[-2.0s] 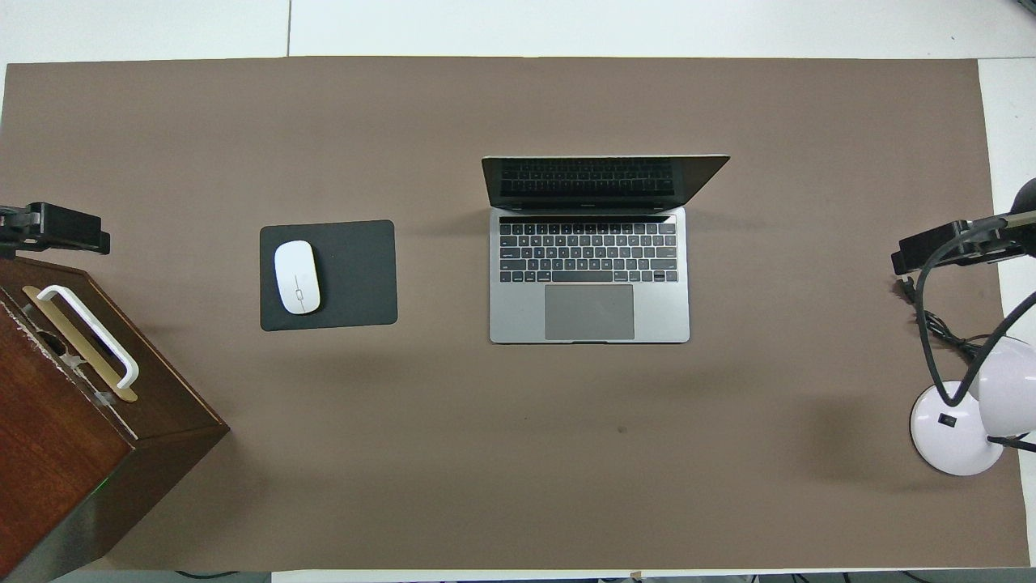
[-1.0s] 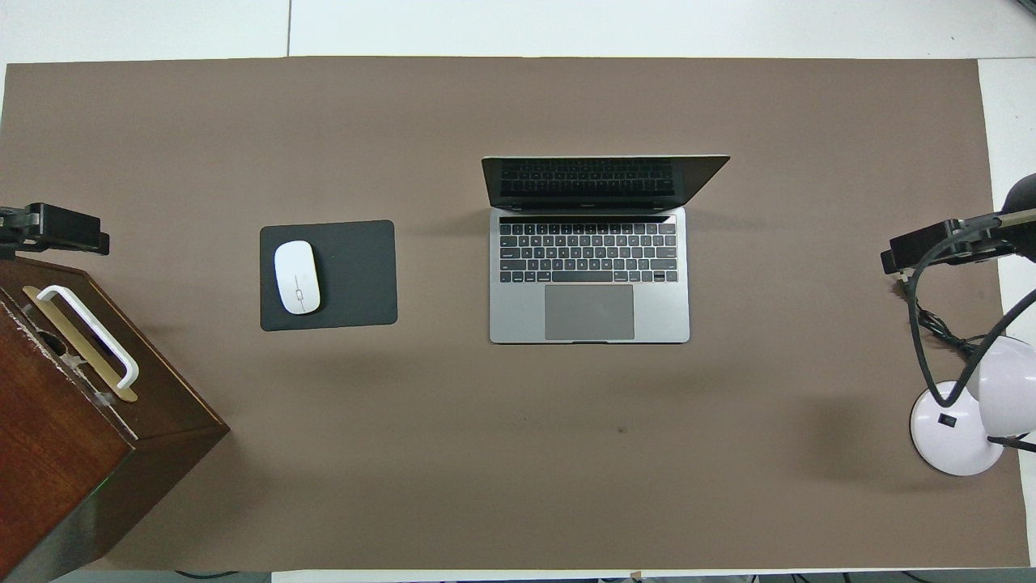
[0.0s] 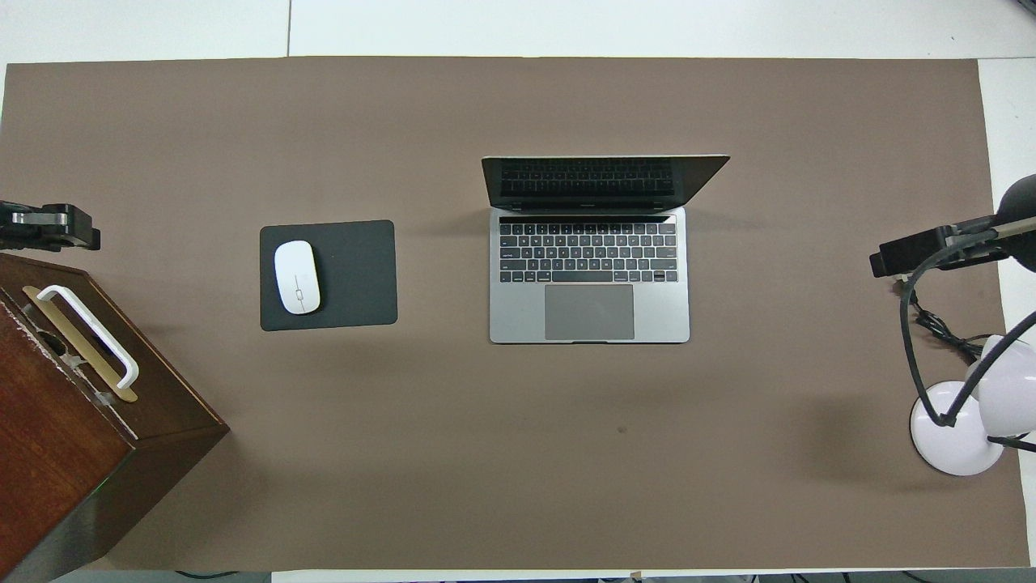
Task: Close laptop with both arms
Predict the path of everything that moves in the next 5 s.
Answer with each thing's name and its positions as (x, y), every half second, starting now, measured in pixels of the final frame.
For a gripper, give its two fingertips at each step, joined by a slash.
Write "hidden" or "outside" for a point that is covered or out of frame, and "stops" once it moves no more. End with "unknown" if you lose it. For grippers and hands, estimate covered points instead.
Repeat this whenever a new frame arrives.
robot's left gripper: (101, 249)/(59, 252) (89, 247)/(89, 247) (198, 240)/(197, 240) (308, 282)/(307, 282) (377, 302)/(376, 302) (432, 305)/(432, 305) (463, 305)/(463, 305) (475, 301)/(474, 300) (485, 302)/(484, 302) (491, 307)/(491, 307) (495, 313)/(495, 313)
robot's right gripper: (964, 251)/(879, 264) (956, 253)/(872, 267) (935, 254)/(851, 272) (913, 241)/(832, 260) (867, 205)/(796, 229) (813, 200)/(787, 209) (794, 170)/(794, 170) (752, 140)/(751, 140) (734, 113)/(733, 113) (695, 106)/(694, 106) (678, 97)/(677, 97)

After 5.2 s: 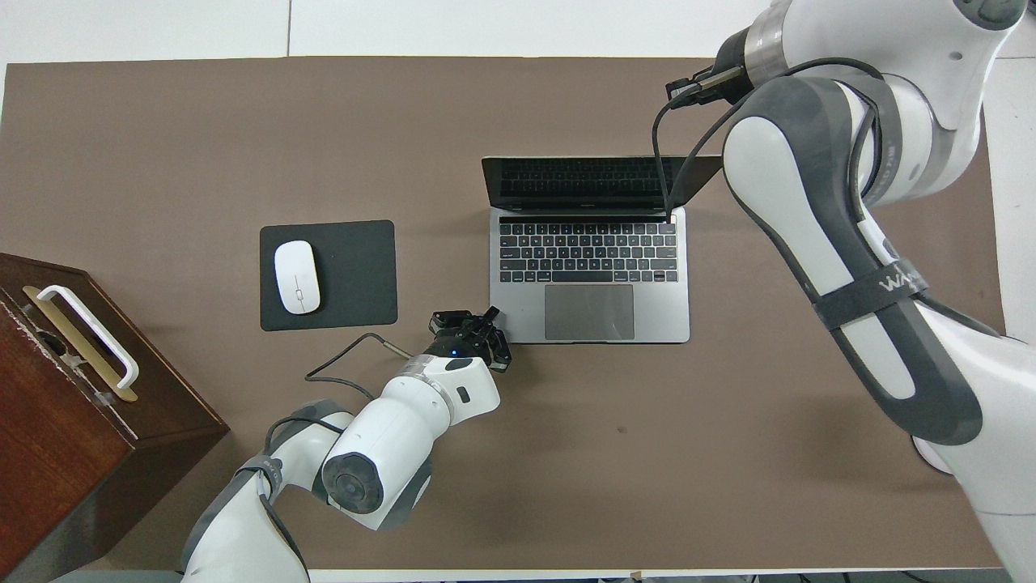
silver laptop: (594, 248) (594, 248) (594, 248) (593, 255) (592, 268) stops
robot's right gripper: (674, 101)/(674, 101) (667, 117)/(667, 117) (658, 135)/(657, 136) (644, 162)/(643, 162) (644, 192)/(644, 192) (646, 221)/(646, 221) (650, 244)/(649, 245) (651, 251)/(650, 252) (652, 259)/(652, 259) (653, 267)/(653, 267) (652, 275)/(651, 275)

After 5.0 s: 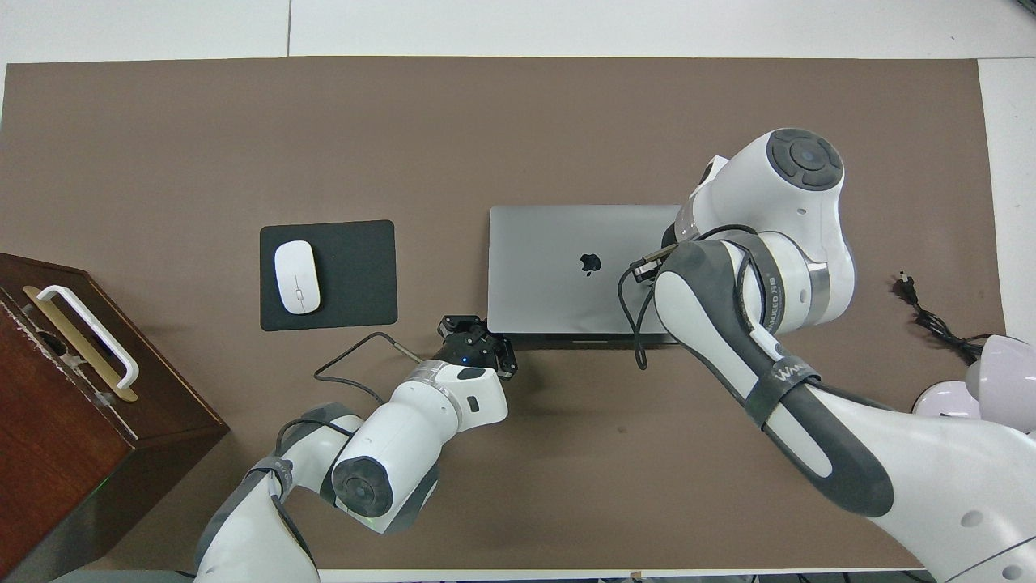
robot's left gripper: (502, 319)/(502, 319) (502, 319)/(502, 319) (502, 319)/(502, 319) (502, 319)/(502, 319) (502, 319)/(502, 319) (502, 319)/(502, 319) (494, 332)/(493, 331) (470, 355)/(469, 355) (414, 371)/(413, 370) (343, 356)/(317, 343) (246, 340)/(175, 324)
robot's right gripper: (651, 275)/(651, 275) (648, 280)/(647, 280) (647, 281)/(647, 281) (648, 274)/(647, 274) (664, 268)/(663, 268) (742, 262)/(711, 272) (822, 272)/(748, 293) (863, 284)/(788, 300) (869, 283)/(794, 299) (892, 269)/(816, 281) (905, 269)/(829, 279)

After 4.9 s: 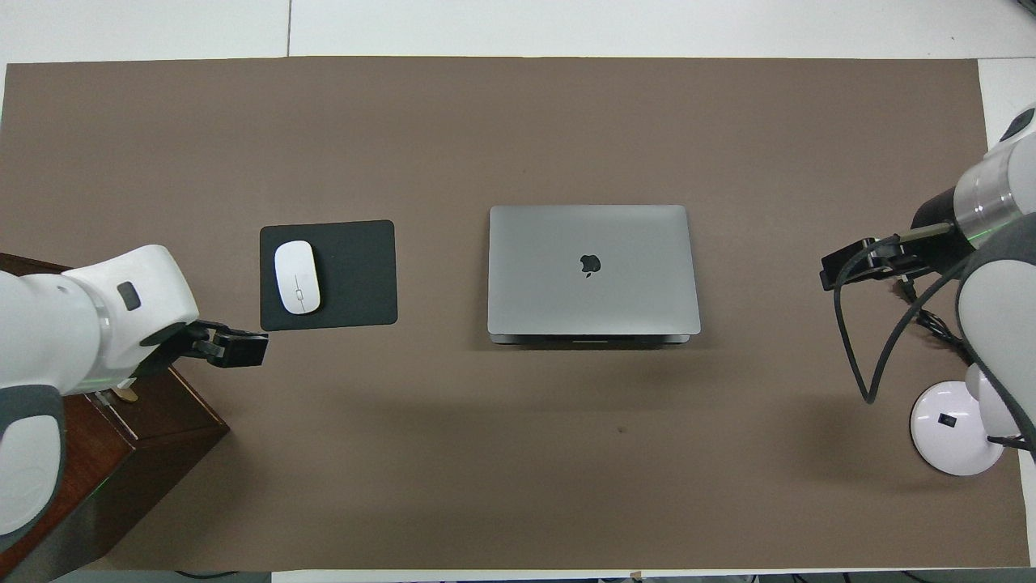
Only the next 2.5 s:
robot's left gripper: (267, 345)/(198, 326) (188, 312)/(112, 312) (141, 269)/(57, 277) (141, 263)/(61, 273) (133, 252)/(51, 262) (136, 250)/(53, 260)
robot's right gripper: (903, 269)/(827, 279) (921, 261)/(842, 272) (954, 252)/(872, 260) (972, 254)/(888, 261) (975, 254)/(890, 262) (990, 255)/(902, 263)

